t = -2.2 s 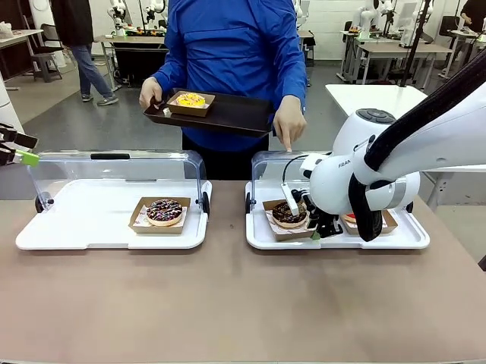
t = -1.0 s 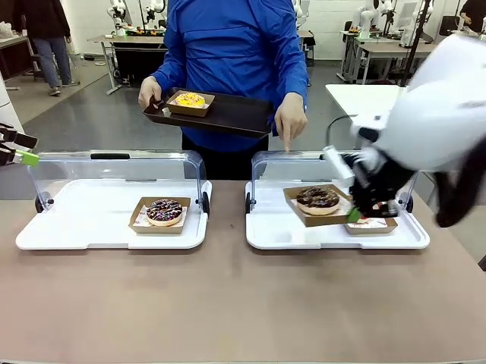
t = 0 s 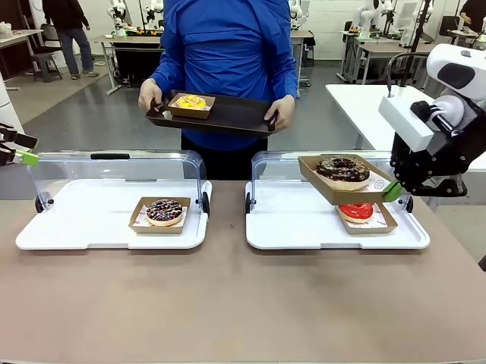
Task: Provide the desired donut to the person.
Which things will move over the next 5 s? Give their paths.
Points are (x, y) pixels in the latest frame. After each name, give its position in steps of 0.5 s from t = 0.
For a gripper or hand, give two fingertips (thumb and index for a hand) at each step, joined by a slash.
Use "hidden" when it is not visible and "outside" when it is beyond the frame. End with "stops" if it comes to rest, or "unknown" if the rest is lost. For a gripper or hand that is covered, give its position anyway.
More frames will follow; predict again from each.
chocolate donut in a cardboard box: (346, 179) (346, 179) (346, 179) (346, 179) (346, 179) (315, 146) (258, 122) (248, 124) (252, 131) (254, 133) (252, 129)
yellow donut in a cardboard box: (191, 105) (190, 106) (193, 109) (190, 133) (190, 134) (191, 134) (191, 134) (192, 134) (192, 134) (192, 131) (193, 126)
black serving tray: (211, 115) (210, 115) (214, 118) (217, 141) (218, 142) (218, 143) (218, 143) (218, 143) (218, 143) (218, 140) (217, 134)
hand on the left: (158, 103)/(147, 110) (157, 104)/(146, 111) (158, 102)/(155, 116) (151, 121)/(148, 142) (152, 124)/(149, 142) (154, 124)/(152, 138) (154, 124)/(153, 137) (155, 124)/(153, 136) (155, 123)/(153, 136) (156, 121)/(154, 133) (159, 116)/(155, 128)
hand on the right: (266, 118)/(274, 127) (265, 120)/(273, 127) (278, 115)/(278, 128) (290, 127)/(291, 145) (292, 129)/(292, 147) (294, 129)/(293, 147) (294, 130)/(293, 148) (294, 130)/(293, 149) (294, 130)/(293, 149) (293, 129)/(291, 147) (291, 125)/(289, 141)
robot's right gripper: (388, 197)/(389, 197) (389, 197)/(389, 198) (389, 197)/(389, 198) (389, 197)/(389, 198) (389, 197)/(389, 198) (360, 169)/(361, 170) (269, 126)/(269, 126) (262, 143)/(262, 144) (270, 132)/(269, 153) (270, 121)/(269, 147) (267, 120)/(268, 146)

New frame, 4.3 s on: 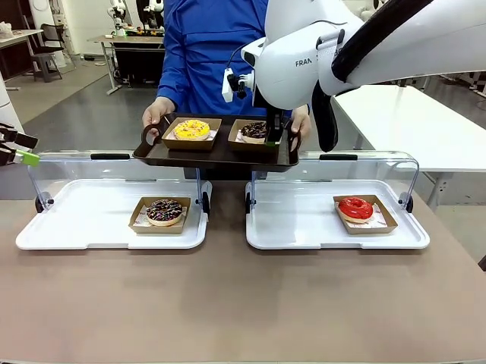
chocolate donut in a cardboard box: (254, 135) (253, 131) (252, 126) (264, 114) (308, 103) (346, 105) (372, 115) (393, 124) stops
yellow donut in a cardboard box: (192, 133) (192, 128) (193, 123) (209, 112) (280, 109) (343, 116) (379, 128) (408, 137) stops
black serving tray: (218, 143) (218, 137) (217, 131) (235, 119) (295, 111) (345, 115) (376, 125) (401, 134) stops
hand on the left: (156, 123)/(153, 135) (158, 118)/(154, 130) (160, 113)/(155, 125) (174, 104)/(173, 118) (248, 109)/(246, 119) (320, 119)/(319, 127) (368, 127)/(370, 138) (401, 136)/(407, 147) (378, 144)/(381, 156) (354, 152)/(356, 165) (339, 156)/(341, 171)
hand on the right: (294, 130)/(292, 149) (292, 126)/(290, 143) (290, 122)/(288, 138) (295, 108)/(296, 123) outside outside outside (376, 110)/(373, 115) outside outside outside
robot's right gripper: (271, 122)/(270, 147) (268, 122)/(267, 148) (268, 115)/(268, 141) (267, 118)/(268, 144) (267, 115)/(265, 140) (370, 126)/(369, 145) (414, 148)/(406, 164) (418, 142)/(405, 158) (420, 142)/(407, 158) stops

